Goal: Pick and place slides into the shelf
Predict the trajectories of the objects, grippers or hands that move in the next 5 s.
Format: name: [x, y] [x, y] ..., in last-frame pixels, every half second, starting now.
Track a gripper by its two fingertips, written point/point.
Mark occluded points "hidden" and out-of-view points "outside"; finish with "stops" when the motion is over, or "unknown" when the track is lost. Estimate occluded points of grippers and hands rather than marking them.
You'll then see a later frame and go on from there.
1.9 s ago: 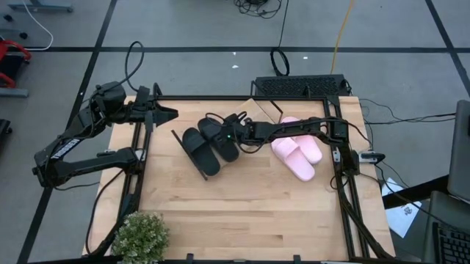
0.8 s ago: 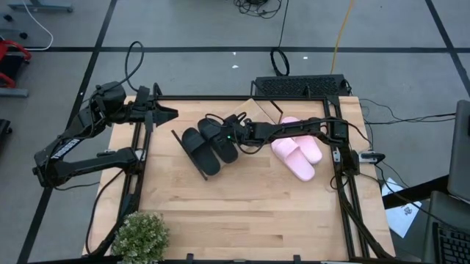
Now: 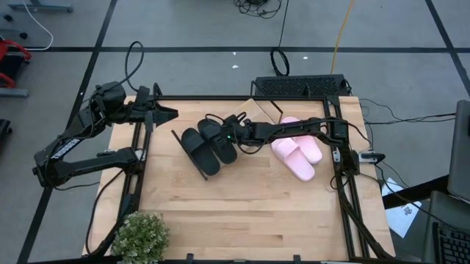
robot's right gripper: [224, 132]/[225, 132] [221, 133]/[225, 130] [221, 132]/[226, 130] [220, 134]/[224, 131] [219, 133]/[223, 130] [218, 137]/[222, 134] [217, 136]/[221, 133] [218, 137]/[221, 135] [217, 138]/[222, 135] [216, 140]/[222, 136] [222, 135]/[228, 130]

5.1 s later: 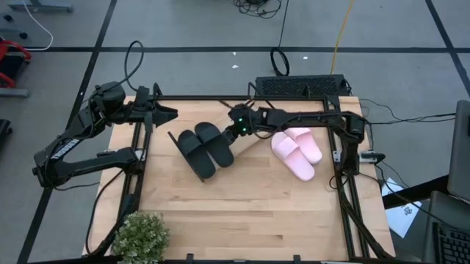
pink slide sandal: [292, 156] [292, 156] [292, 156] [292, 156] [292, 156] [292, 156] [292, 156] [292, 156] [292, 155] [289, 154] [277, 159]
robot's right gripper: [224, 132]/[229, 128] [240, 142]/[243, 135] [292, 153]/[296, 144] [296, 159]/[302, 151] [293, 159]/[299, 154] [291, 158]/[298, 157] [287, 152]/[292, 153] [289, 146]/[293, 147] [290, 146]/[292, 147] [288, 146]/[288, 146] [277, 152]/[277, 152]

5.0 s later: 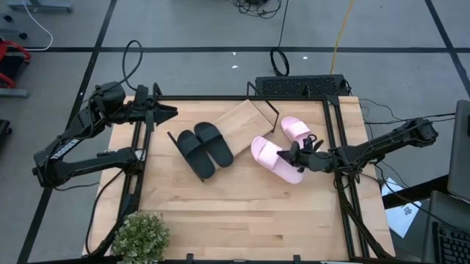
pink slide sandal: [277, 159] [264, 136] [238, 123] [235, 123] [232, 122] [233, 120] [231, 123] [233, 125] [230, 125] stops
robot's right gripper: [277, 152]/[277, 152] [268, 129]/[268, 129] [240, 115]/[240, 115] [236, 113]/[236, 113] [233, 114]/[233, 114] [232, 112]/[232, 112] [231, 115]/[231, 115] [232, 116]/[232, 116] [227, 118]/[227, 118] stops

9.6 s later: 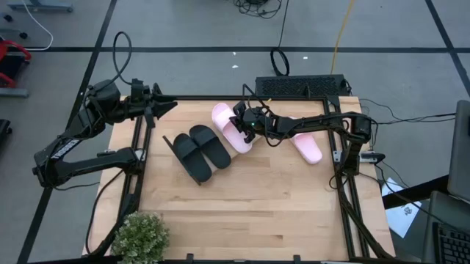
robot's right gripper: [230, 118]/[230, 118] [229, 117]/[229, 118] [226, 120]/[226, 120] [227, 120]/[227, 120] [227, 121]/[227, 122] [227, 121]/[227, 122] [226, 120]/[227, 123] [225, 121]/[227, 124] [224, 121]/[226, 125] [222, 125]/[224, 128] [242, 127]/[244, 129]

